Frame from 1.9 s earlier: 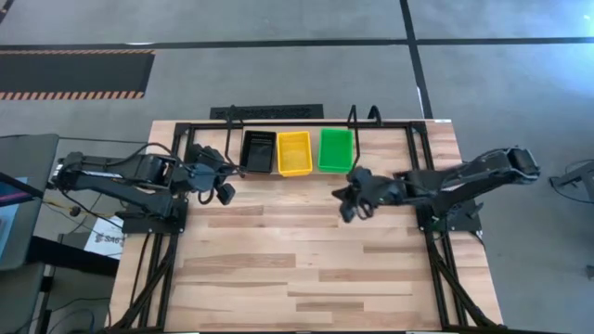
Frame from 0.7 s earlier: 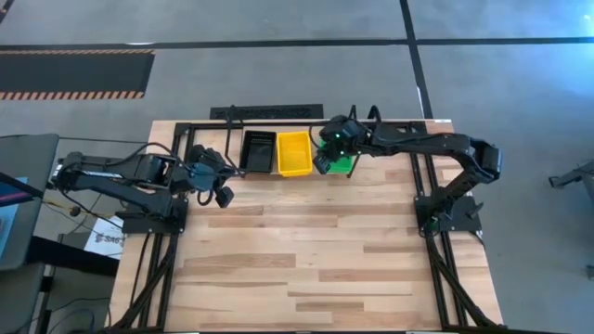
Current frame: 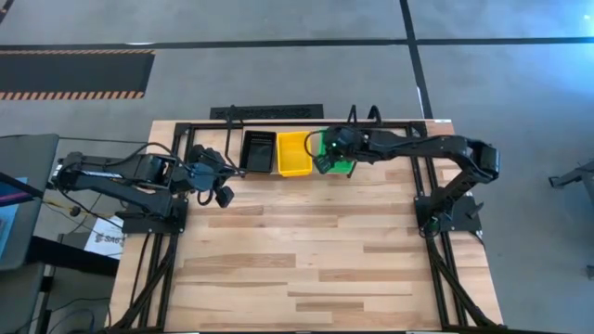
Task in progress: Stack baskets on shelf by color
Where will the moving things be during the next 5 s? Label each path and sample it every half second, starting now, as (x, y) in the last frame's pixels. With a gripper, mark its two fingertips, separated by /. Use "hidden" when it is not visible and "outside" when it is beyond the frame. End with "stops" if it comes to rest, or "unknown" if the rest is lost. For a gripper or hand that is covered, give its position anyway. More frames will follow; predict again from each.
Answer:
robot's left gripper: (234, 171)/(234, 171) (234, 170)/(234, 170) (234, 171)/(234, 171) (234, 175)/(234, 175) (228, 175)/(228, 175) (242, 188)/(242, 188) (248, 194)/(248, 194) stops
robot's right gripper: (325, 149)/(325, 149) (322, 159)/(322, 159) (308, 155)/(308, 155) (297, 180)/(297, 180) (332, 163)/(332, 163) (351, 173)/(351, 173) (298, 202)/(298, 202) (294, 187)/(294, 187) (291, 176)/(291, 176) (285, 168)/(285, 168) (283, 186)/(283, 186)

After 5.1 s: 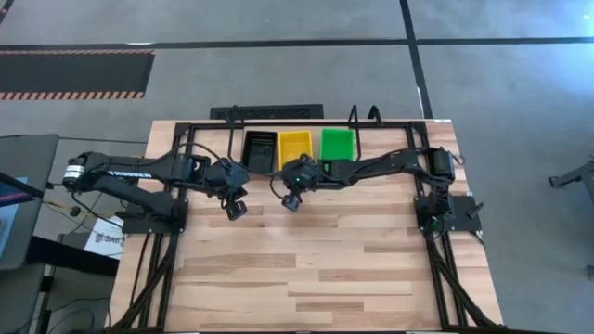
robot's left gripper: (246, 193)/(246, 193) (247, 192)/(247, 192) (253, 192)/(253, 192) (258, 194)/(258, 194) (265, 185)/(265, 185) (268, 188)/(268, 188) (259, 191)/(259, 191) (260, 182)/(260, 182) (260, 175)/(260, 175) (256, 174)/(256, 174) (236, 188)/(236, 188)
robot's right gripper: (281, 185)/(281, 185) (284, 176)/(284, 176) (286, 174)/(286, 174) (304, 163)/(304, 163) (315, 171)/(315, 171) (323, 187)/(323, 187) (327, 191)/(327, 191) (319, 190)/(319, 190) (320, 191)/(320, 191) (337, 177)/(337, 177) (373, 184)/(373, 184)

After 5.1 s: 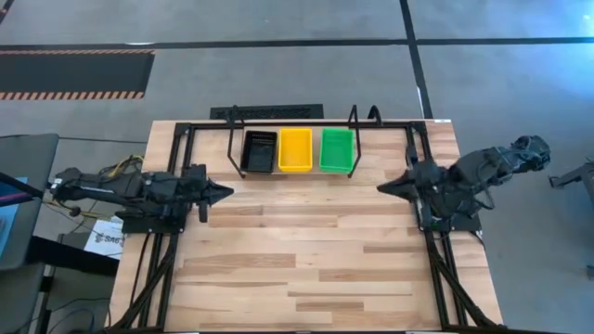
robot's left gripper: (234, 190)/(234, 190) (227, 194)/(227, 194) (222, 195)/(222, 195) (221, 195)/(221, 195) (221, 193)/(221, 193) (221, 194)/(221, 194) (224, 209)/(224, 209) (229, 211)/(229, 211) stops
robot's right gripper: (377, 190)/(377, 190) (384, 206)/(384, 206) (395, 191)/(395, 191) (397, 192)/(397, 191) (395, 192)/(394, 191) (393, 194)/(392, 193) (397, 205)/(396, 203) (392, 217)/(391, 215) (381, 188)/(382, 186) (373, 182)/(374, 180) (372, 185)/(372, 183)

